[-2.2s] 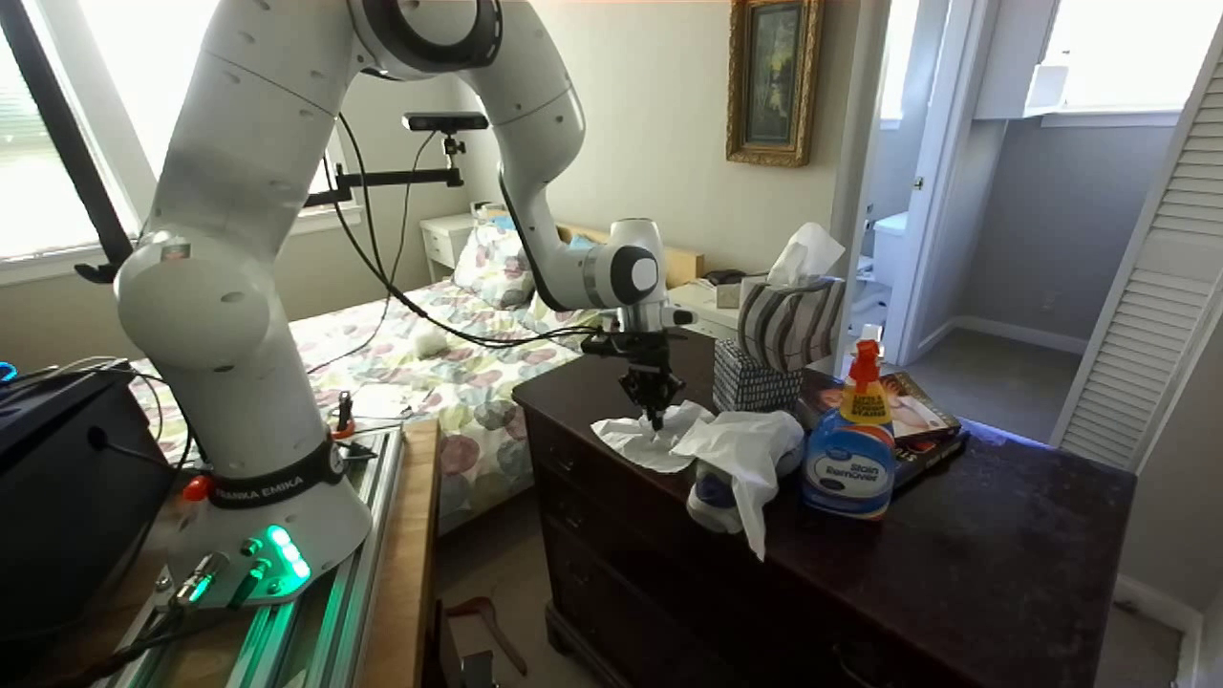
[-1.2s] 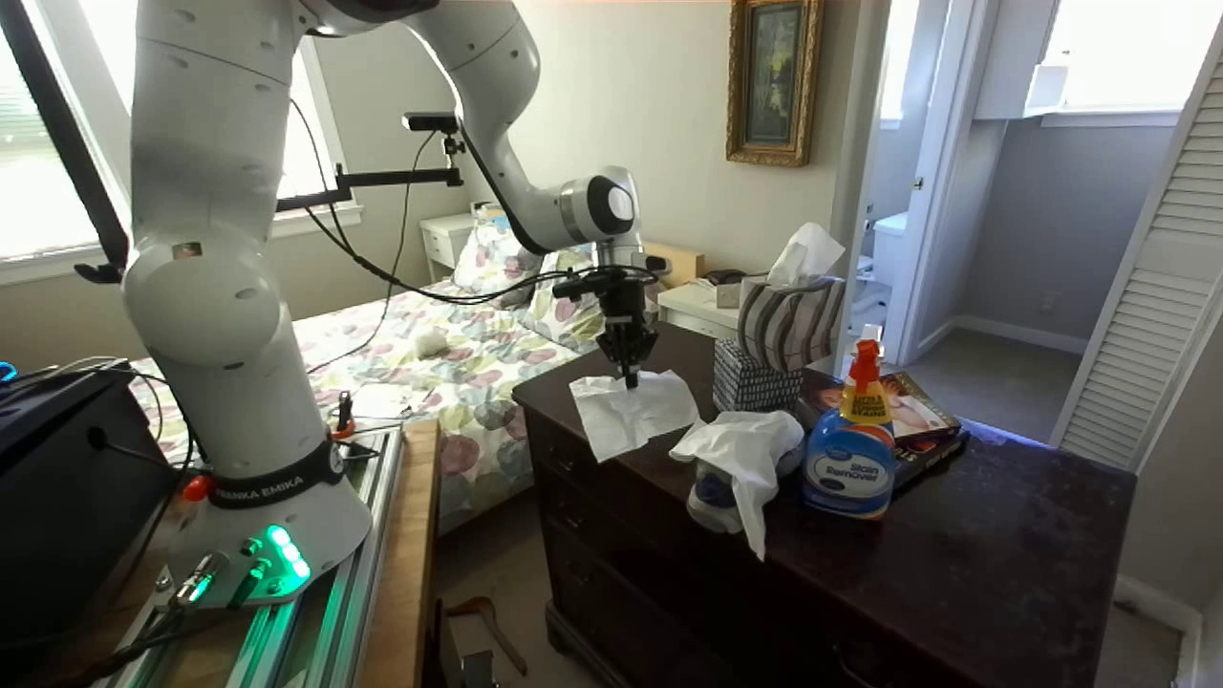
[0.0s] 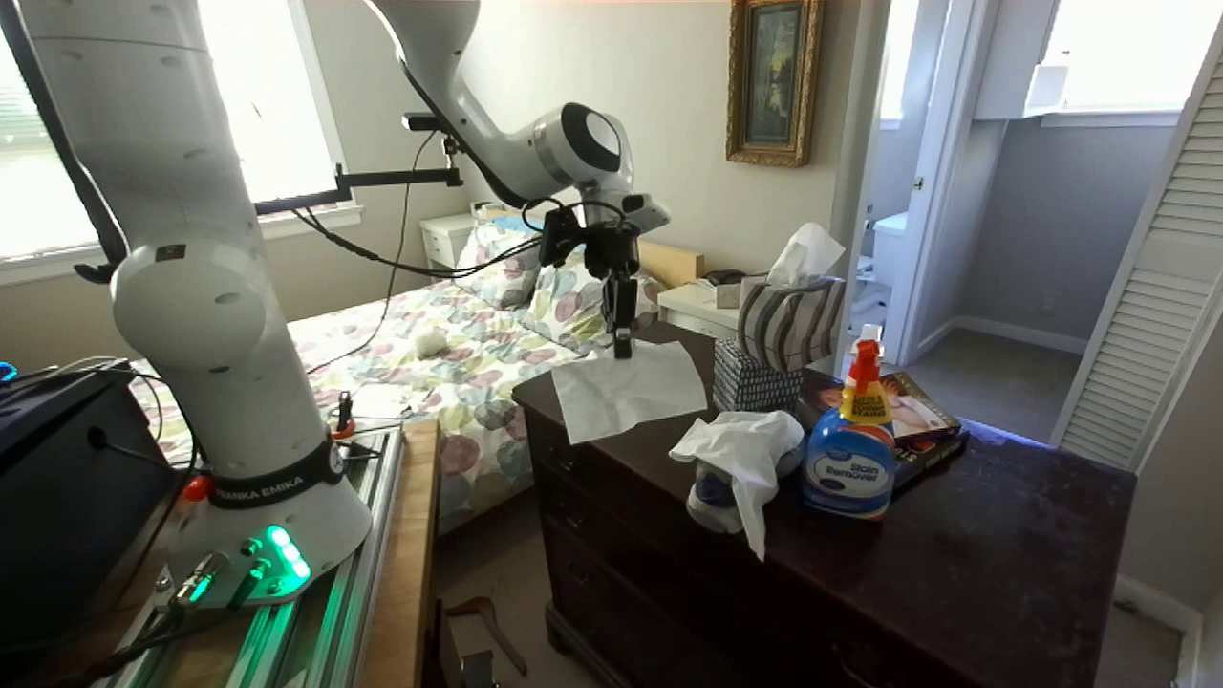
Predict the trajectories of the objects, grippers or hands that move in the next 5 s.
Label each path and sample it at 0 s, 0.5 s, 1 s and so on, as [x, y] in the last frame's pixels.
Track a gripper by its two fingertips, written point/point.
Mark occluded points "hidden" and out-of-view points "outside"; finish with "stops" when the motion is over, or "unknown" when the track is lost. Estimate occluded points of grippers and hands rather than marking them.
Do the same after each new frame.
white tissue: [627, 388] [627, 388] [644, 399] [661, 411] [681, 424] [704, 437] [712, 452] [717, 455] [721, 428] [726, 418] [730, 435]
gripper: [626, 358]/[626, 358] [626, 357]/[626, 358] [636, 362]/[636, 362] [663, 375]/[663, 375] [676, 398]/[676, 398] [698, 408]/[698, 408] [704, 424]/[704, 424] [715, 430]/[715, 430] [714, 396]/[714, 396] [719, 388]/[719, 388] [719, 407]/[719, 407]

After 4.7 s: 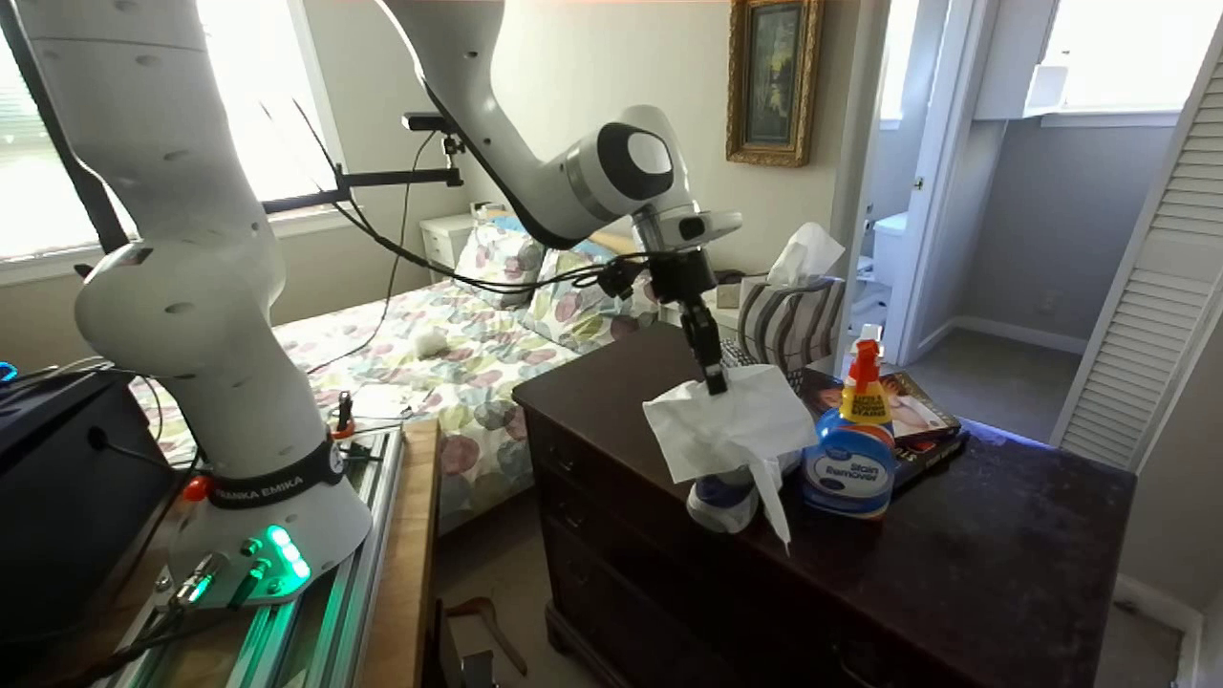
white tissue: [728, 420] [732, 442] [733, 449] [735, 450] [736, 449] [736, 445] [737, 439] [735, 441] [731, 448] stops
gripper: [720, 391]/[720, 391] [723, 415]/[723, 415] [734, 435]/[734, 435] [732, 445]/[732, 445] [734, 452]/[734, 452] [742, 453]/[734, 446] [744, 436]/[739, 431] [746, 422]/[740, 417] [740, 412]/[723, 401] [716, 424]/[706, 414] [722, 423]/[720, 421]

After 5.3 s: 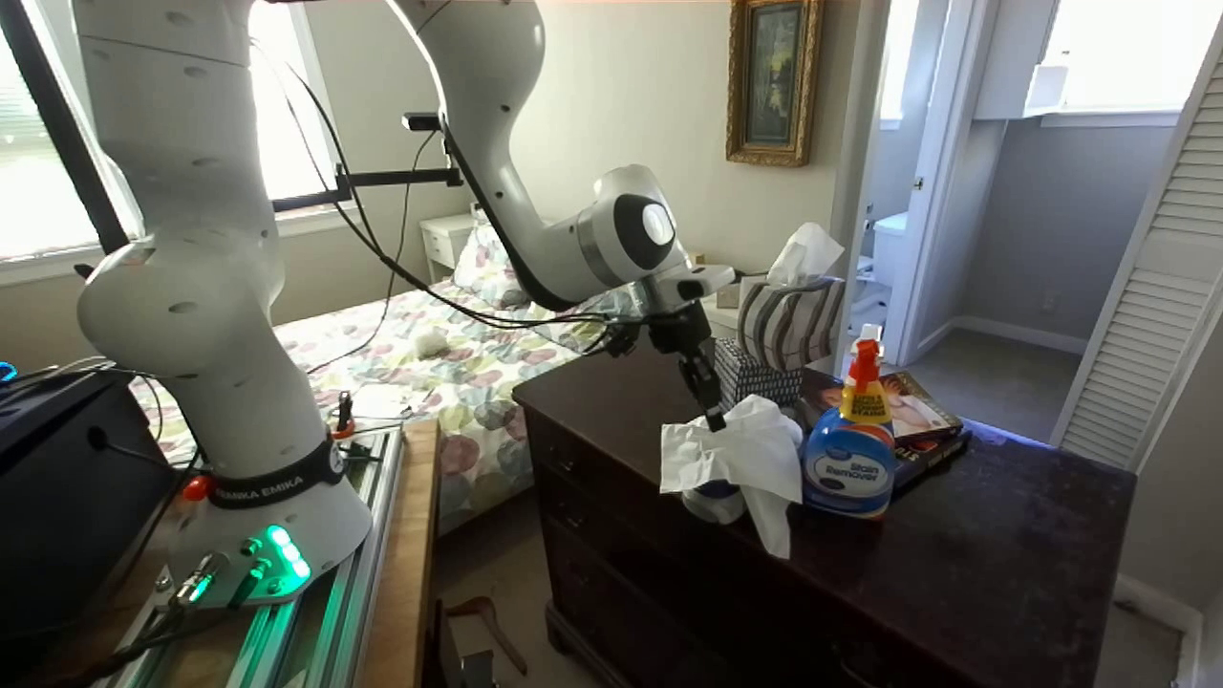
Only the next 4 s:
white tissue: [730, 453] [732, 446] [736, 441] stops
gripper: [719, 428]/[719, 427] [727, 448]/[727, 448] [736, 459]/[736, 458] [746, 450]/[736, 442] [746, 433]/[745, 432] [743, 420]/[742, 419] [743, 417]/[730, 407] [725, 407]/[717, 400] [699, 389]/[690, 381]

